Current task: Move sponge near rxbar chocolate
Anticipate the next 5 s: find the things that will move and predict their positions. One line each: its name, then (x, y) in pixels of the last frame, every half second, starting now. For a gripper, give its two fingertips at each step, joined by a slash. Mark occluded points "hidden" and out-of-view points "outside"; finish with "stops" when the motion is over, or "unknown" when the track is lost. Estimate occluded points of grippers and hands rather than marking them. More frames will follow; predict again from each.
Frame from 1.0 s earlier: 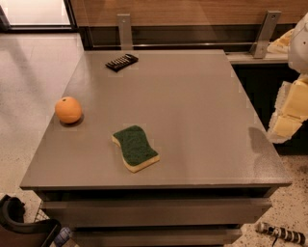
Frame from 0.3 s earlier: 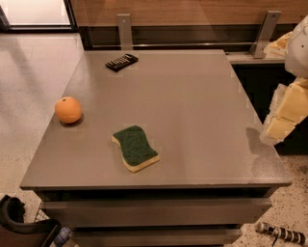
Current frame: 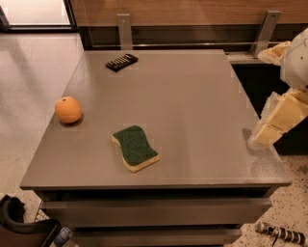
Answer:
green and yellow sponge: (136, 148) (136, 148) (136, 148) (136, 148) (136, 148) (136, 148) (136, 148) (136, 148) (136, 148) (131, 148) (129, 145)
white gripper with yellow fingers: (259, 56)/(253, 144) (234, 69)/(219, 149) (224, 75)/(206, 152) (221, 77)/(204, 155) (219, 79)/(202, 158) (202, 99)/(181, 170) (185, 110)/(165, 177) (170, 114)/(150, 178) (157, 117)/(138, 180) (140, 124)/(124, 172) (134, 124)/(120, 165)

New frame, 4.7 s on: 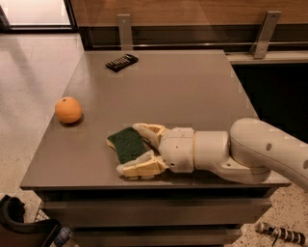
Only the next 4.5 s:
green and yellow sponge: (129, 148) (129, 143) (128, 139) (129, 125) (130, 95) (133, 67) (139, 56) (147, 56) (148, 58) (146, 58)
white gripper with yellow fingers: (135, 126)/(120, 169) (134, 122)/(120, 164) (134, 118)/(120, 158) (134, 106)/(121, 143) (137, 79)/(124, 109) (140, 55)/(127, 78) (147, 47)/(133, 66) (154, 48)/(139, 65) (156, 50)/(140, 67) (154, 50)/(138, 68)

